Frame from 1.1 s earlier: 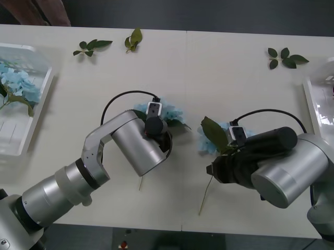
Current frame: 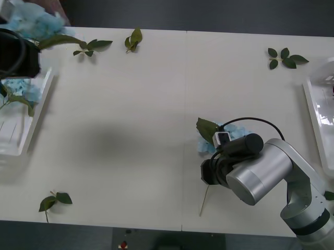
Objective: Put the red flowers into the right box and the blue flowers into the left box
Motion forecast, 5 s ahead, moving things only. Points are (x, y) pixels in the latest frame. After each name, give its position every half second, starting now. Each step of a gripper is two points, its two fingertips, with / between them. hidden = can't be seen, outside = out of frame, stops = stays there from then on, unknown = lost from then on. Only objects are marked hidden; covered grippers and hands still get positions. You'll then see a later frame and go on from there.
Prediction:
blue hydrangea flower: (220, 146) (220, 126) (220, 106) (226, 64) (225, 25) (210, 31) (200, 42) (197, 42) (196, 42) (194, 41) (191, 38)
robot's left gripper: (36, 69)/(36, 69) outside outside outside outside (37, 56)/(19, 72) (110, 71)/(93, 81) (172, 63)/(148, 70) (202, 54)/(174, 62) (197, 52)/(189, 55) (193, 54)/(192, 54)
robot's right gripper: (205, 172)/(220, 171) (212, 171)/(213, 171) (214, 141)/(214, 141) (221, 102)/(221, 102) (222, 55)/(223, 55) (211, 26)/(211, 26) (194, 11)/(194, 11) stops

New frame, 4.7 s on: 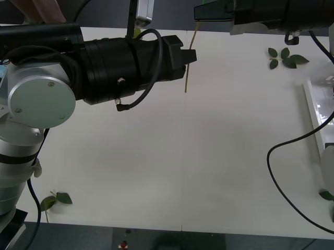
blue hydrangea flower: (193, 41) (190, 36) (169, 29) (58, 29) (34, 63) (10, 98) (7, 109) (10, 115) (11, 118) stops
robot's left gripper: (193, 54)/(193, 54) (193, 54)/(192, 54) (169, 47)/(169, 47) (43, 76)/(43, 76) outside outside outside outside outside (45, 83)/(25, 76) (104, 91)/(86, 75)
robot's right gripper: (194, 11)/(194, 11) (193, 6)/(196, 16) (191, 3)/(196, 18) (191, 3)/(196, 18) outside/(199, 14) (217, 2)/(225, 14) (253, 37)/(261, 31) (290, 64)/(292, 44) (332, 85)/(328, 54) outside outside

